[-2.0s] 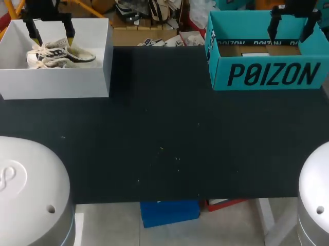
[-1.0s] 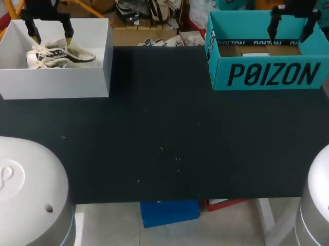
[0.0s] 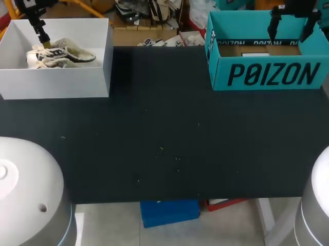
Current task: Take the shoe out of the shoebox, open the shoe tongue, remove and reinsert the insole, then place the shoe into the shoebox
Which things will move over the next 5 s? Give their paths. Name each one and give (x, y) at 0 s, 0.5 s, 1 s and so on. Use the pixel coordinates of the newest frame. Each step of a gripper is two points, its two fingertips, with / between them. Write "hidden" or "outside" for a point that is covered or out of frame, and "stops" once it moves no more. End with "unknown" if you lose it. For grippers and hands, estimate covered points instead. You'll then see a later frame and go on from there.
black and white canvas shoe: (63, 69) (63, 69) (63, 69) (63, 69) (63, 69) (63, 69) (63, 69) (62, 69) (61, 65) (57, 54) (54, 32)
robot's left gripper: (40, 33)/(48, 46) (44, 32)/(41, 46) (51, 45)/(49, 51) (55, 52)/(54, 59) (60, 56)/(59, 62) (63, 63)/(62, 68) (64, 68)/(63, 72) (65, 72)/(65, 72) (63, 63)/(62, 63) (56, 47)/(56, 47) (54, 23)/(54, 23)

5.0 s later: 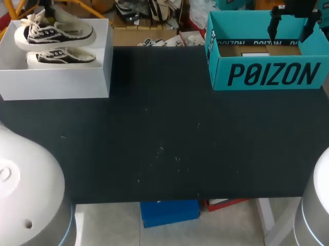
black and white canvas shoe: (54, 32) (71, 27) (107, 61) (132, 94) (143, 121) (147, 127) (149, 131) stops
robot's left gripper: (54, 23)/(54, 23) (71, 18)/(71, 19) (106, 53)/(106, 54) (134, 85)/(134, 86) (145, 113)/(145, 114) (150, 122)/(150, 123) (155, 104)/(154, 115) (135, 93)/(130, 107) (113, 91)/(107, 107) (112, 91)/(106, 108) (98, 98)/(90, 116)

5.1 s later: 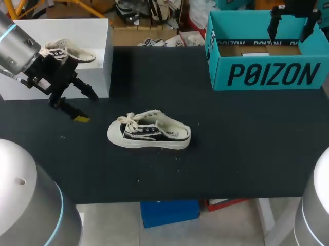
robot's left gripper: (97, 101)/(89, 119) (95, 109)/(89, 128) stops
robot's right gripper: (273, 42)/(299, 42) (273, 42)/(299, 42) (273, 42)/(299, 42) (273, 42)/(299, 42) (262, 50)/(286, 45) (258, 67)/(277, 51) (243, 85)/(253, 66) (239, 90)/(245, 70) (226, 97)/(231, 78) (212, 110)/(216, 90) (210, 113)/(212, 92)

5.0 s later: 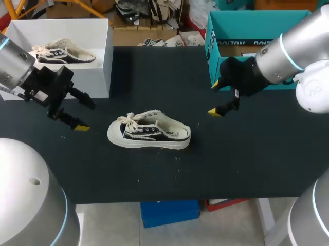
robot's left gripper: (95, 110)/(89, 128) (95, 110)/(89, 128) (95, 110)/(89, 128) (95, 110)/(89, 128) (95, 110)/(89, 128) (95, 110)/(89, 128) (95, 110)/(89, 128) (95, 110)/(89, 128) (105, 107)/(106, 124) (106, 107)/(108, 126) (120, 116)/(134, 128)
robot's right gripper: (210, 113)/(212, 92) (203, 122)/(206, 100) (194, 132)/(196, 110) (184, 138)/(186, 117) (180, 143)/(183, 122) (177, 144)/(180, 124) (176, 147)/(179, 127) stops

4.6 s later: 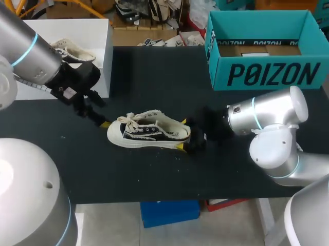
robot's left gripper: (105, 108)/(110, 125) (120, 116)/(137, 127) (122, 117)/(143, 125) (138, 113)/(163, 120) (144, 114)/(168, 123) (144, 117)/(168, 128) (145, 122)/(159, 129) (154, 124)/(154, 124) (153, 116)/(153, 116) (142, 111)/(143, 111) (127, 111)/(128, 111)

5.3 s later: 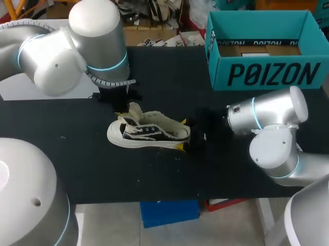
robot's left gripper: (122, 114)/(123, 114) (118, 117)/(118, 117) (116, 117)/(119, 117) (122, 101)/(140, 106) (148, 105)/(153, 110) (153, 110)/(153, 110) (152, 113)/(152, 113) (152, 120)/(152, 120) (153, 124)/(153, 124) (157, 130)/(157, 130) (157, 136)/(157, 136)

